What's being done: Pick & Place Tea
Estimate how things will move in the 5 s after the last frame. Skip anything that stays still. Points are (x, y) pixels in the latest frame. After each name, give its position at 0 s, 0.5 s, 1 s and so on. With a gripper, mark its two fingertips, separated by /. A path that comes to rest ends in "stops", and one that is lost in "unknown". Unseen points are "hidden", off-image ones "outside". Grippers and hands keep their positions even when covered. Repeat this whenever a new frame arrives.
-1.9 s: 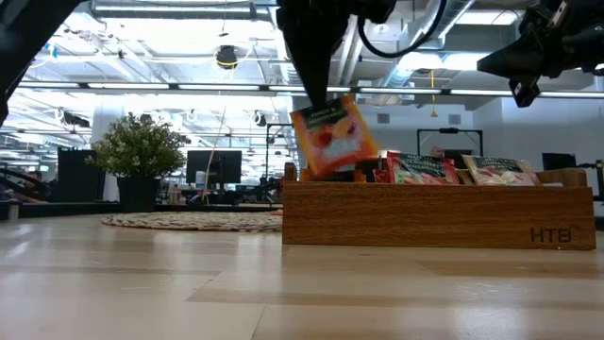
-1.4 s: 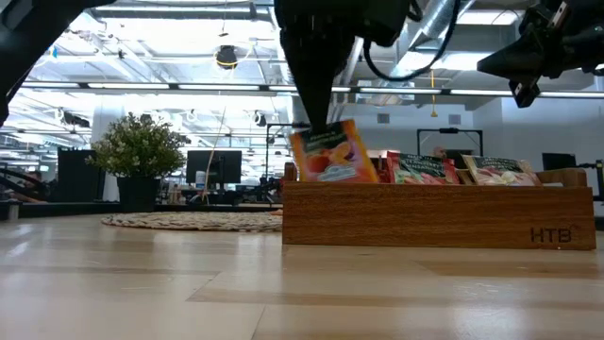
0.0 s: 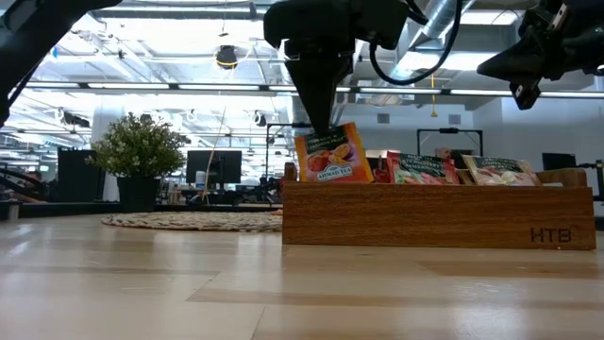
orange tea packet: (335, 164) (334, 180) (333, 196) (332, 202) stops
robot's left gripper: (318, 135)/(318, 135) (320, 133)/(320, 133) (322, 133)/(318, 134) (314, 99)/(313, 101) (310, 132)/(309, 133) (293, 165)/(290, 164) (300, 185)/(295, 187) (299, 201)/(294, 202) (294, 214)/(289, 215) stops

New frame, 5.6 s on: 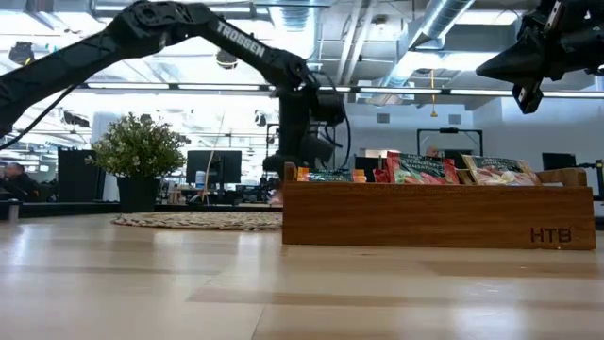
orange tea packet: (287, 199) (294, 139) (315, 102) (337, 117) (337, 152) (338, 166) (336, 172) (335, 177) (339, 193) stops
robot's left gripper: (291, 198)/(291, 198) (291, 134)/(291, 134) (322, 97)/(322, 97) (339, 117)/(339, 117) (339, 146)/(339, 146) (342, 155)/(342, 155) (340, 160)/(340, 160) (340, 160)/(340, 160) (330, 156)/(328, 162) (336, 109)/(335, 114) (327, 129)/(329, 130)

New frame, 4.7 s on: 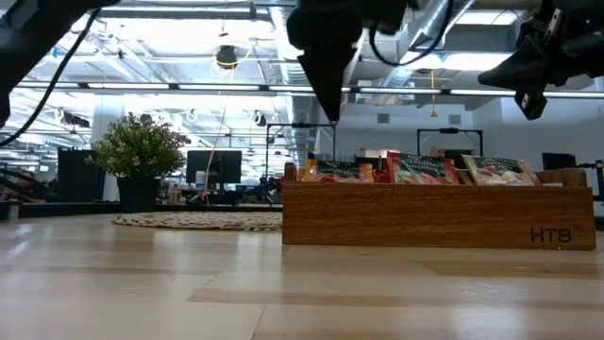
robot's left gripper: (332, 117)/(332, 119) (325, 137)/(329, 138) (322, 111)/(327, 107) (305, 58)/(309, 52) (295, 41)/(298, 33) (279, 61)/(283, 53) (260, 69)/(263, 61) (258, 76)/(261, 69) stops
robot's right gripper: (478, 81)/(478, 81) (474, 68)/(474, 68) (435, 90)/(435, 90) (377, 141)/(377, 141) (372, 171)/(374, 172) (370, 183)/(370, 186) (362, 199)/(363, 201) (367, 211)/(368, 212) (364, 220)/(365, 221) (368, 220)/(368, 220) (374, 215)/(374, 215)

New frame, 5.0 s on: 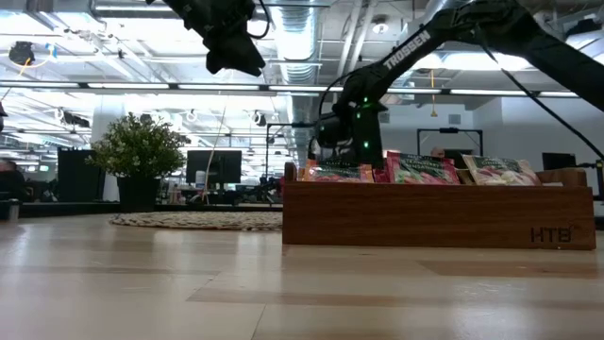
orange tea packet: hidden hidden hidden hidden hidden hidden (354, 133) (338, 66) (331, 32) (337, 35) (337, 34)
robot's left gripper: (261, 73)/(264, 66) (263, 69)/(266, 61) (264, 68)/(267, 59) (264, 68)/(267, 60) (264, 68)/(267, 59) (265, 67)/(268, 59) (265, 67)/(269, 57) (300, 3)/outside outside (322, 19)/(328, 1) (322, 19)/(329, 2)
robot's right gripper: (374, 215)/(374, 215) (353, 151)/(353, 151) (362, 199)/(362, 200) (373, 212)/(375, 213) (376, 221)/(376, 222) (377, 211)/(377, 211) (359, 138)/(359, 138) (341, 55)/(341, 55) (338, 37)/(338, 37) (344, 38)/(344, 38) (343, 37)/(343, 37)

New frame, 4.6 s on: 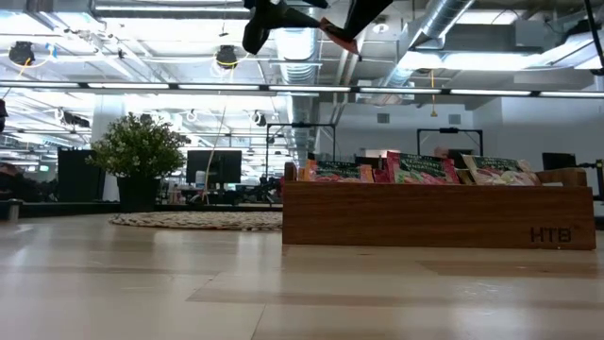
orange tea packet: (339, 36) (336, 33) (341, 35) (342, 34) (342, 36) (344, 38) (345, 40) (343, 45) (335, 55) (325, 45) (330, 75)
robot's left gripper: (320, 23)/(327, 6) (322, 19)/(329, 2) (321, 22)/(327, 7) (319, 28)/(326, 11) (322, 32)/(329, 15) (341, 26)/(348, 9) (338, 32)/(343, 23) (339, 29)/(340, 29) (334, 37)/(334, 37) (331, 22)/(331, 22) (330, 43)/(330, 43)
robot's right gripper: (346, 39)/(346, 39) (343, 37)/(343, 37) (350, 40)/(350, 40) (350, 39)/(350, 39) (349, 41)/(349, 41) (352, 43)/(352, 43) (352, 43)/(352, 43) (352, 43)/(352, 43) (388, 53)/(383, 55) (449, 28)/(439, 36) (488, 6)/(480, 23)

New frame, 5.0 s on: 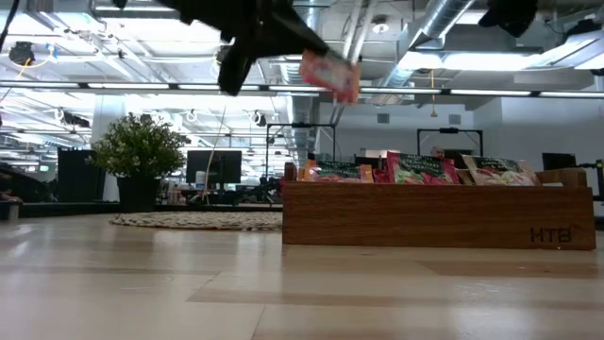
orange tea packet: (330, 75) (348, 122) (336, 143) (342, 159) (338, 170) (336, 176) (337, 180) (338, 187) stops
robot's left gripper: (330, 43)/(330, 43) (350, 88)/(350, 88) (338, 108)/(338, 108) (342, 127)/(342, 127) (335, 140)/(335, 140) (335, 142)/(335, 141) (329, 152)/(336, 149) (326, 156)/(342, 149) (343, 125)/(356, 109) (336, 155)/(349, 142) (330, 165)/(343, 151)
robot's right gripper: (488, 6)/(480, 23) outside/(489, 18) stops

